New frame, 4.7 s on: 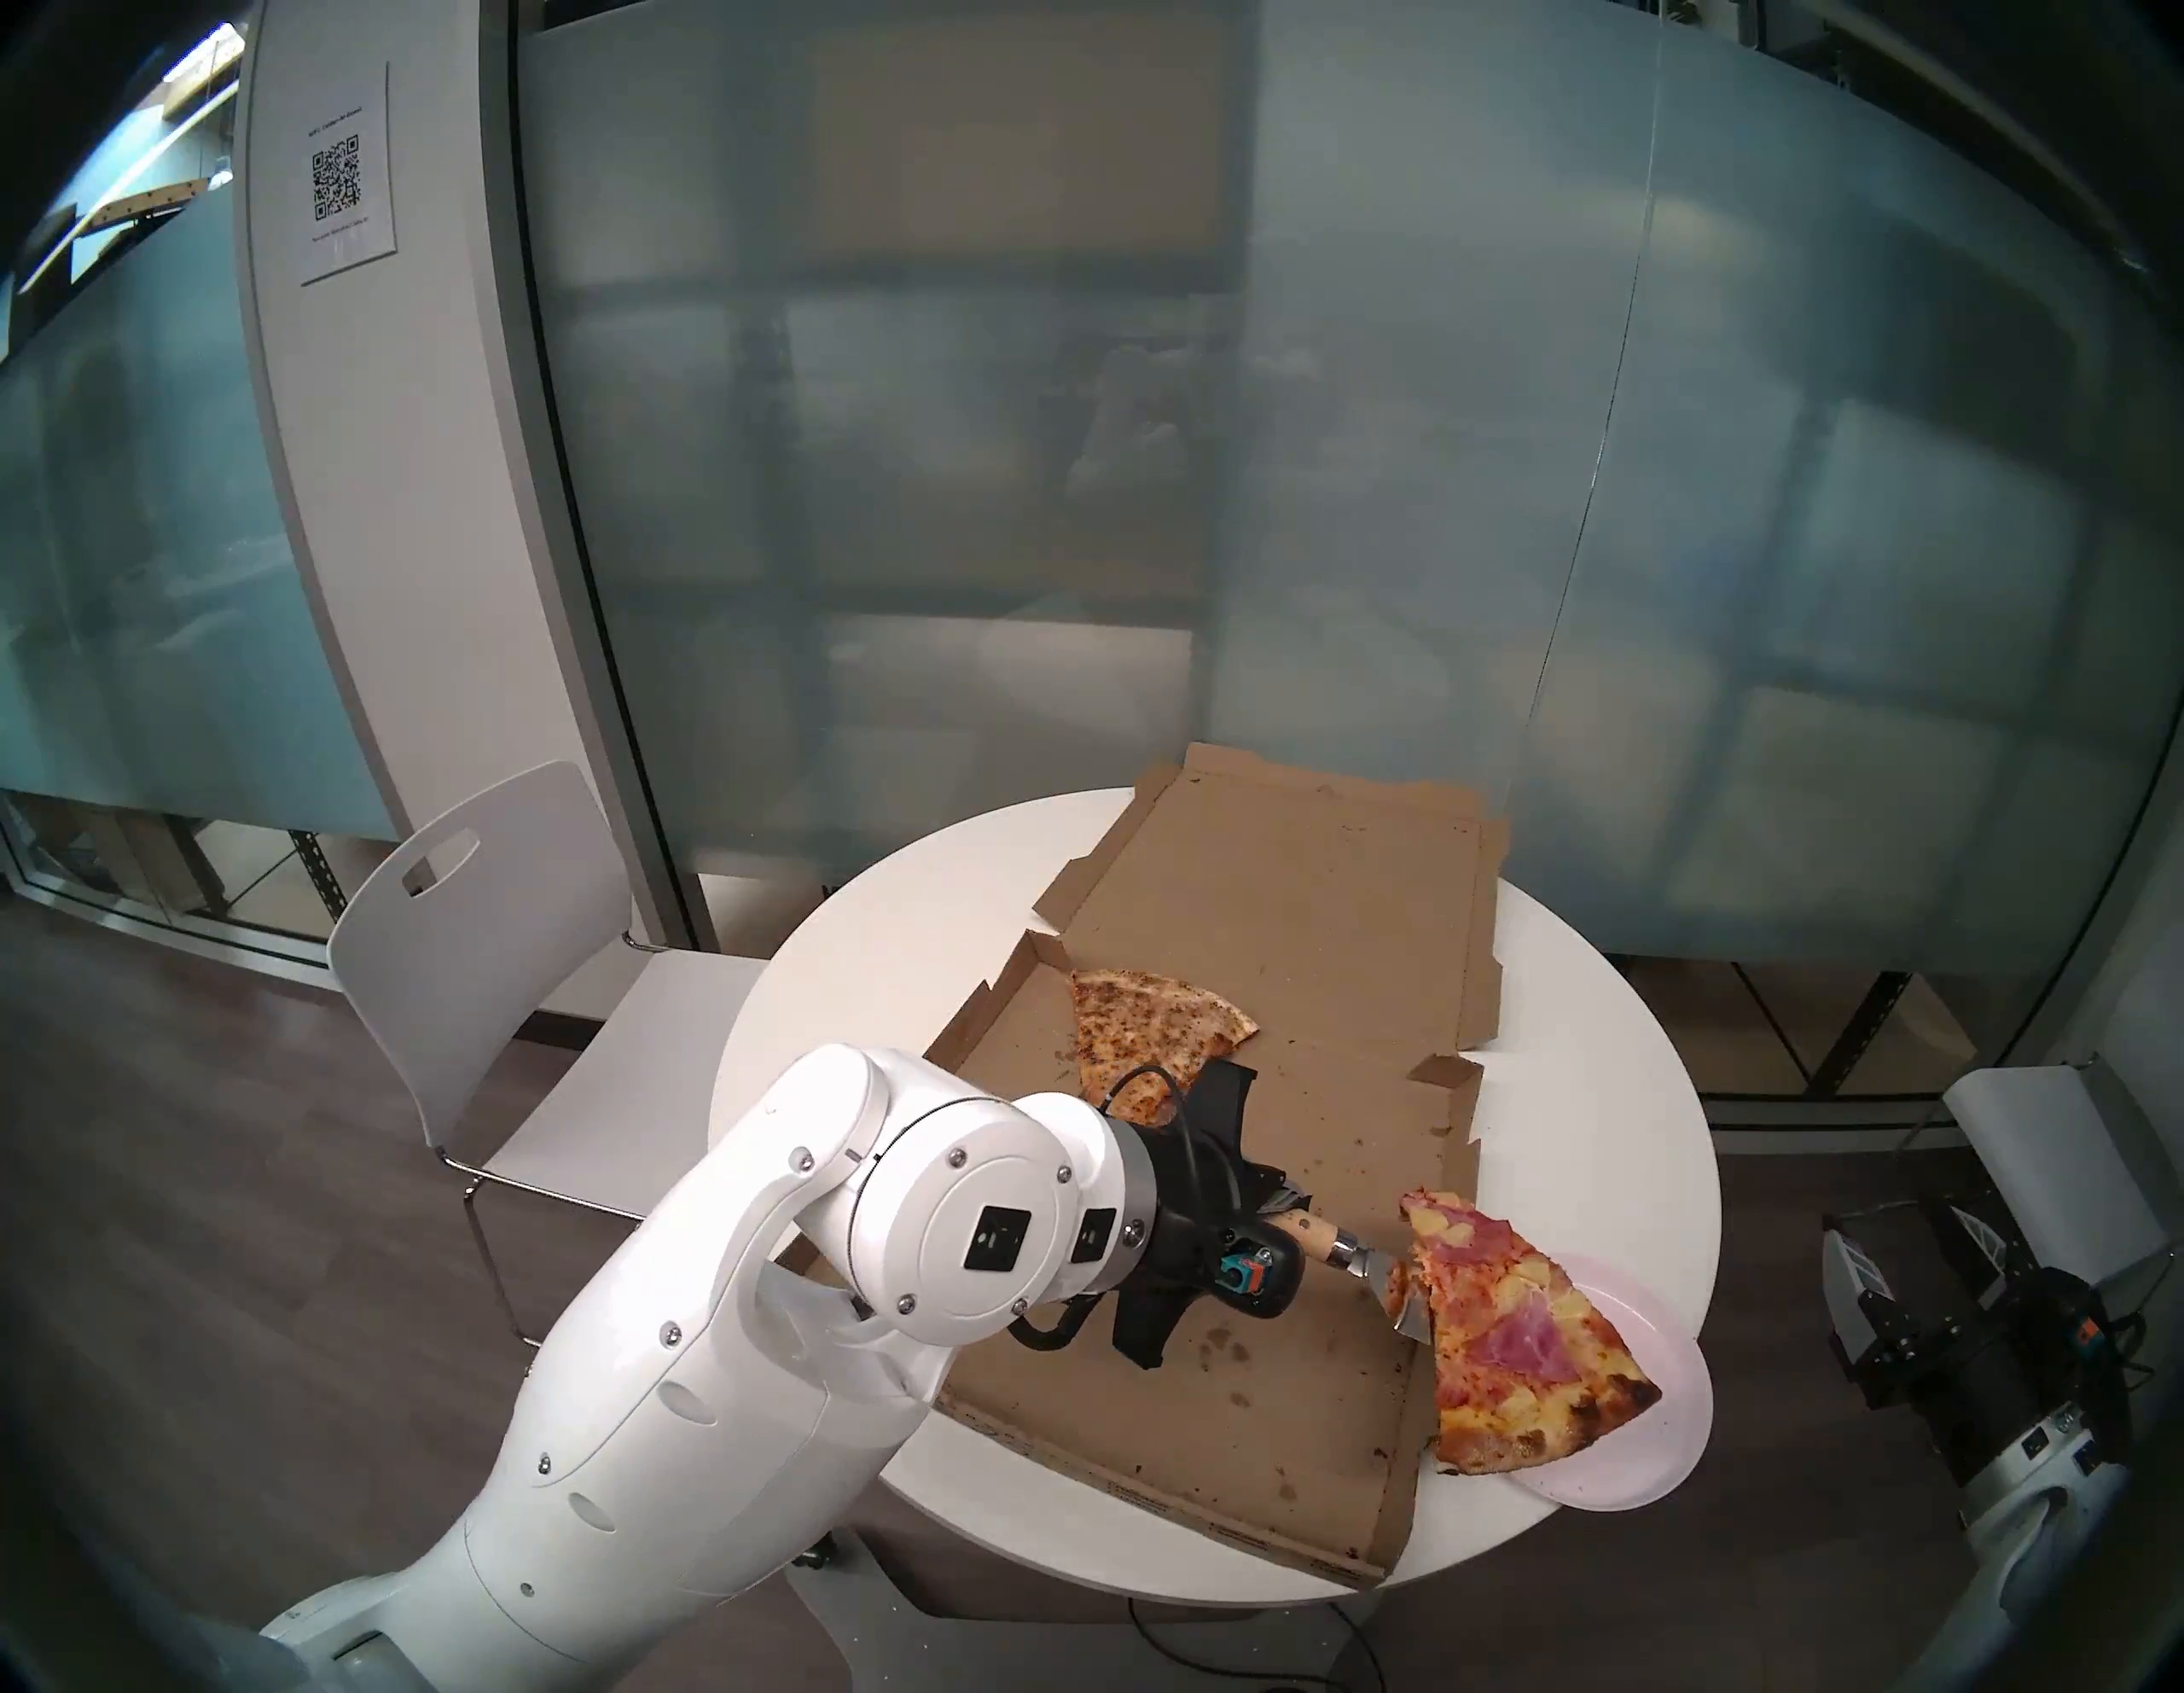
metal spatula with wooden handle: (1416, 1307) (1478, 1321) (1515, 1331) (1547, 1360) (1568, 1375) (1545, 1343) (1539, 1334) (1520, 1328) (1493, 1314) (1464, 1297) (1426, 1274)
ham and pineapple pizza slice: (1512, 1341) (1553, 1362) (1583, 1369) (1612, 1393) (1628, 1406) (1603, 1377) (1602, 1370) (1607, 1376) (1612, 1377) (1631, 1384) (1631, 1389)
robot's left gripper: (1301, 1207)/(1292, 1237) (1360, 1234)/(1351, 1262) (1398, 1250)/(1388, 1278) (1446, 1274)/(1435, 1301) (1450, 1289)/(1439, 1316) (1435, 1250)/(1424, 1276) (1432, 1233)/(1420, 1258) (1411, 1231)/(1398, 1255) (1383, 1203)/(1370, 1228) (1352, 1185)/(1339, 1209) (1314, 1176)/(1302, 1200)
robot's right gripper: (1919, 1205)/(1833, 1225) (1948, 1224)/(1872, 1243) (1961, 1241)/(1894, 1261) (1962, 1249)/(1900, 1270) stops

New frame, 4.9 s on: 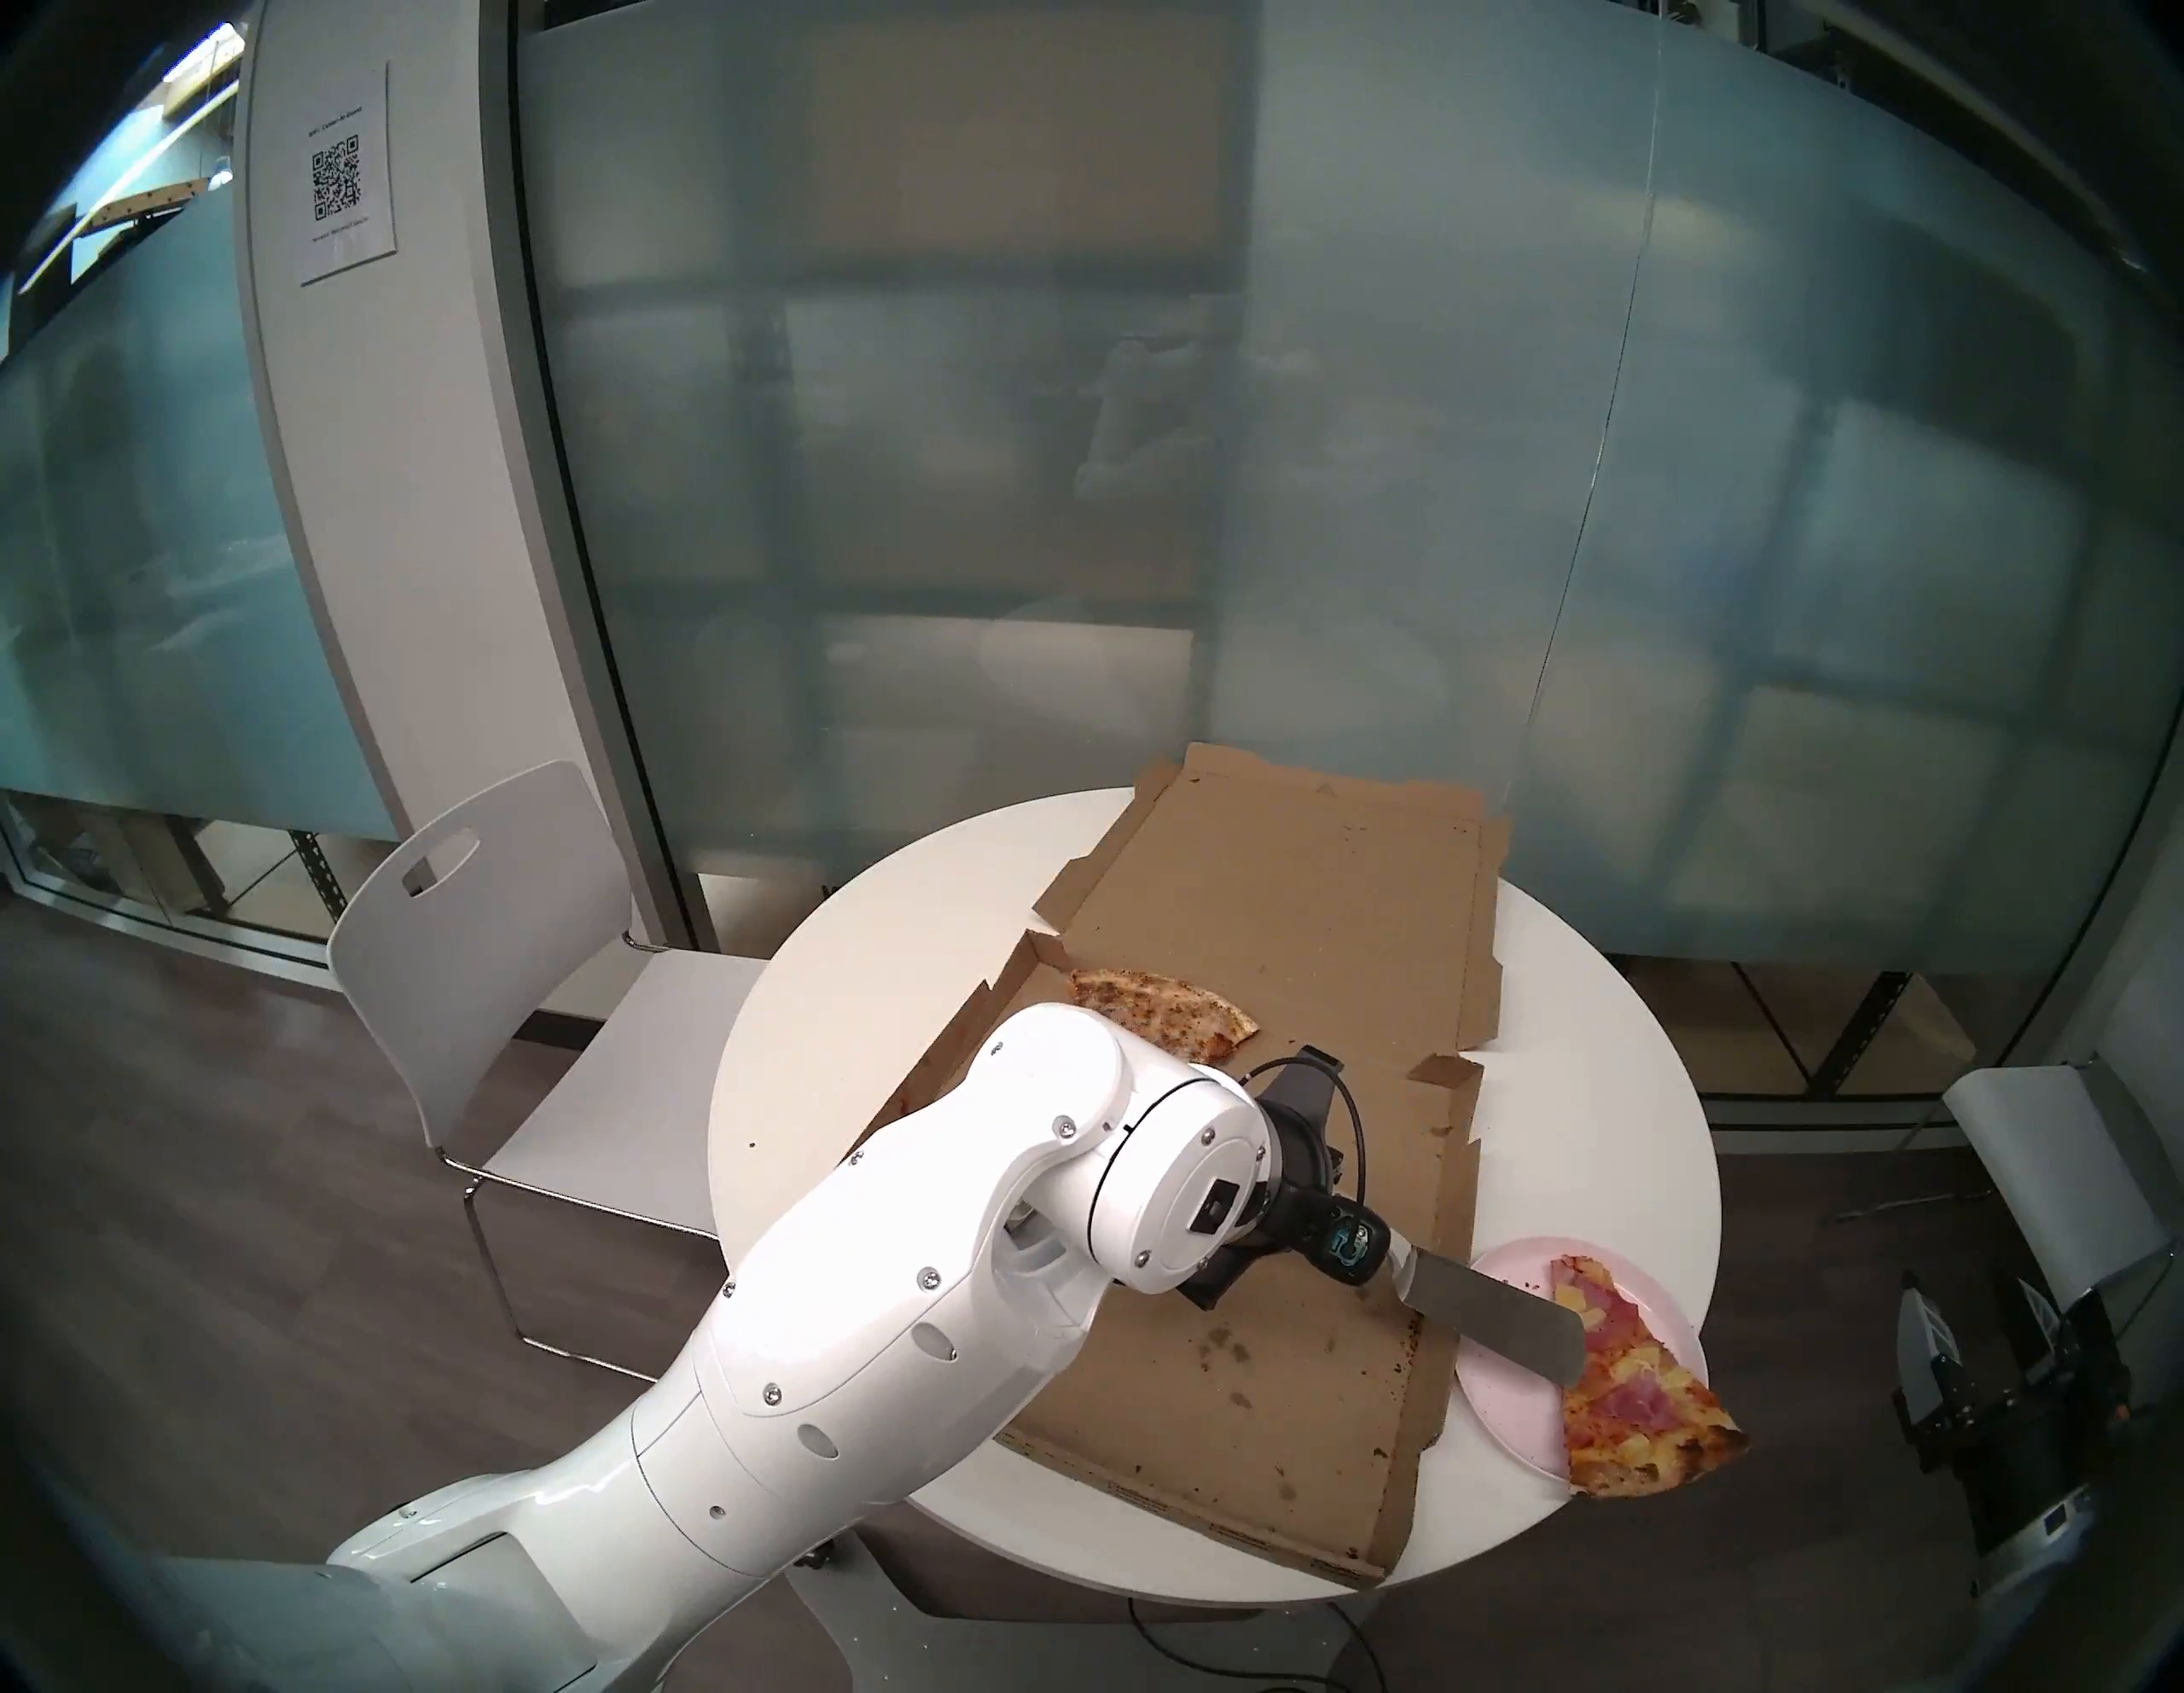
metal spatula with wooden handle: (1437, 1283) (1385, 1235) (1338, 1202) (1289, 1182) (1242, 1169) (1194, 1169) (1152, 1181) (1124, 1202) (1102, 1208) stops
robot's left gripper: (1327, 1181)/(1314, 1206) (1269, 1146)/(1259, 1171) (1220, 1131)/(1214, 1158) (1183, 1130)/(1180, 1157) (1123, 1130)/(1121, 1157) (1072, 1134)/(1072, 1161) (1028, 1149)/(1029, 1176) (1011, 1189)/(1013, 1215) stops
robot's right gripper: (1960, 1260)/(1906, 1280) (1957, 1261)/(1900, 1282) (1948, 1251)/(1882, 1270) (1944, 1241)/(1874, 1262) (1932, 1224)/(1855, 1245) (1909, 1200)/(1827, 1222) (1829, 1153)/(1740, 1180) (1780, 1120)/(1689, 1149) stops

